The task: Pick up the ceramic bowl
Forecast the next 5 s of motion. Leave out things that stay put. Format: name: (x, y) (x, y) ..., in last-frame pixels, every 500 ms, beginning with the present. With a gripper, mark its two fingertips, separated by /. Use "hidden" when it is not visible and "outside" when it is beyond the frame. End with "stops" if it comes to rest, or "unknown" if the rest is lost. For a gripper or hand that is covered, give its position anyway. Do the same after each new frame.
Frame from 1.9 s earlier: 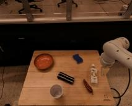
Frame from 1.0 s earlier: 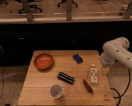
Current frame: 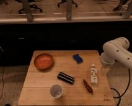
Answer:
robot's right gripper: (102, 77)/(98, 62) (101, 76)/(97, 61) (93, 73)/(89, 58) (86, 71)/(81, 57) (81, 69)/(75, 55) (77, 67)/(70, 54) (73, 66)/(65, 53) (71, 64)/(62, 53) (69, 63)/(60, 53) (67, 63)/(57, 53) (65, 63)/(55, 54)

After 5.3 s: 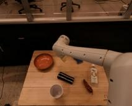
robot's right gripper: (64, 63)/(54, 54) (62, 62)/(53, 54) (61, 62)/(51, 54) (59, 62)/(49, 54) (57, 62)/(47, 55) (55, 62)/(45, 55) (54, 63)/(45, 56) (54, 64)/(45, 57) stops

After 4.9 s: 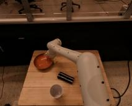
red ceramic bowl: (44, 62) (43, 62) (42, 62) (41, 61) (41, 59) (41, 57) (42, 54) (42, 54) stops
robot's right gripper: (54, 64)/(44, 57) (53, 64)/(45, 58) (52, 63)/(45, 58) (52, 63)/(45, 58) (51, 62)/(47, 59) (50, 61)/(47, 59) (50, 59)/(48, 58) (50, 59)/(48, 58) (49, 58)/(48, 57) stops

